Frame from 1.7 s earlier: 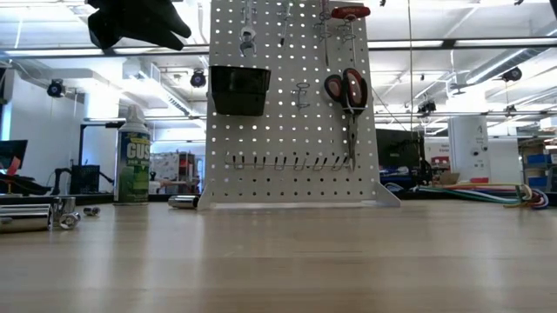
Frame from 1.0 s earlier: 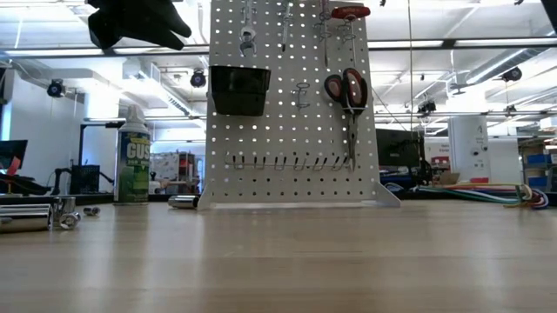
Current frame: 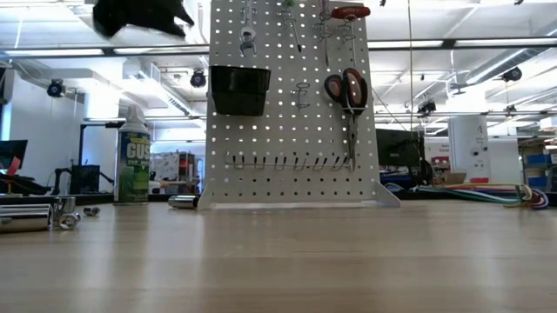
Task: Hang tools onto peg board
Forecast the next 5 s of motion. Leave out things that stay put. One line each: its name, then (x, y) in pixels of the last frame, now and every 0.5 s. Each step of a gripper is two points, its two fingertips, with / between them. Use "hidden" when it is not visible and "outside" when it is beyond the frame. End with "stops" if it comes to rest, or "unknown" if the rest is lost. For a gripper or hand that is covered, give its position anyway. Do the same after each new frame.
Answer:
robot's left gripper: (185, 32)/(192, 22) outside outside outside outside outside outside outside outside (129, 52)/(134, 49) (119, 111)/(120, 105)
robot's right gripper: outside outside outside outside outside outside outside outside outside outside (409, 17)/(409, 18)

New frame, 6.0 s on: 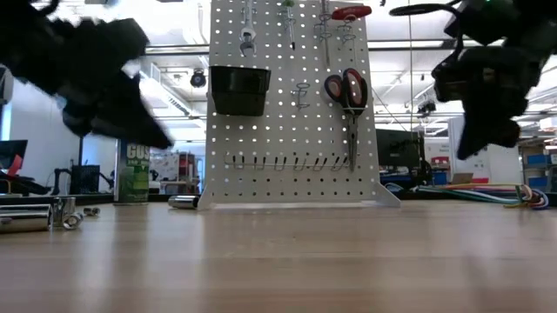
robot's left gripper: (166, 148)/(171, 145) (190, 160)/(184, 153) (227, 126)/(227, 123) (220, 135)/(220, 134) (192, 168)/(191, 169) (195, 158)/(194, 156) (234, 39)/(229, 23) outside outside outside outside
robot's right gripper: (460, 157)/(460, 157) (511, 133)/(511, 133) outside outside outside outside outside outside outside outside outside

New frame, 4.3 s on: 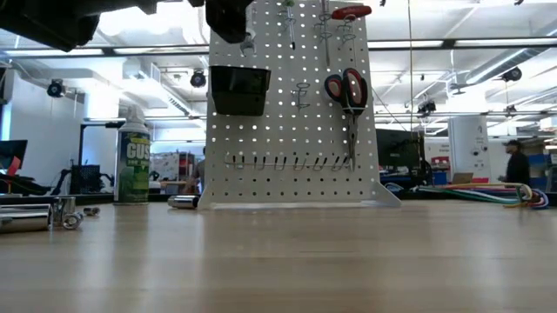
black-framed safety glasses: hidden hidden (346, 2) (362, 8) (388, 12) (407, 19) (384, 9) (369, 1) hidden (336, 15) (321, 48)
robot's left gripper: outside outside outside outside outside outside outside outside (312, 36)/(320, 25) (227, 63)/(230, 51) (218, 80)/(221, 69)
robot's right gripper: outside outside outside outside outside outside outside outside outside outside (314, 6)/(314, 6)

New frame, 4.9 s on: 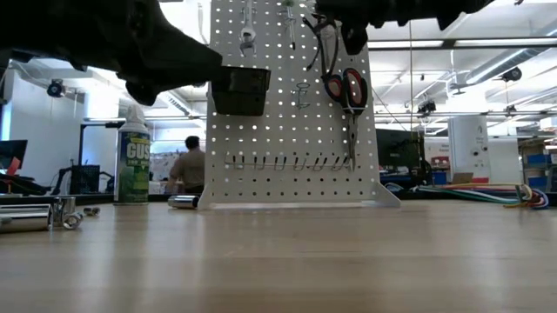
black-framed safety glasses: (324, 43) (311, 70) (311, 88) (311, 74) (312, 77) (302, 91) (300, 103) (308, 79) (316, 106) (313, 119) (313, 119)
robot's left gripper: (218, 73)/(220, 61) (218, 82)/(222, 71) (218, 82)/(221, 72) (217, 82)/(221, 72) (217, 82)/(221, 72) (217, 82)/(221, 72) (216, 89)/(220, 79) stops
robot's right gripper: (315, 5)/(315, 5) (298, 37)/(298, 37) (294, 60)/(294, 60) (294, 36)/(294, 36) (296, 44)/(296, 44) (284, 68)/(284, 69) (287, 68)/(291, 79) (307, 28)/(309, 34) (311, 58)/(311, 58) (309, 75)/(309, 75) (315, 46)/(315, 46)

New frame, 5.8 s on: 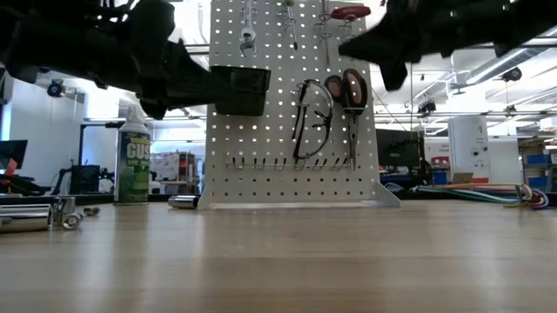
chrome socket: (184, 202) (184, 202) (184, 202) (184, 202) (184, 202) (186, 202) (188, 202) (190, 190) (193, 134) (197, 77) (199, 43)
robot's left gripper: (228, 95)/(230, 91) (198, 107)/(198, 106) (174, 135)/(174, 135) (82, 179)/(82, 180) (152, 162)/(149, 168) (175, 174)/(172, 178) (178, 200)/(175, 204) (170, 207)/(169, 208) (150, 172)/(150, 171) (175, 60)/(175, 55) (200, 34)/(201, 30)
robot's right gripper: (338, 49)/(338, 49) (336, 83)/(336, 83) (364, 89)/(364, 89) (336, 106)/(336, 106) (361, 139)/(361, 139) (363, 143)/(363, 143) (364, 145)/(364, 145) (365, 145)/(364, 145) (390, 171)/(390, 171) (389, 150)/(389, 150) (401, 135)/(401, 135)

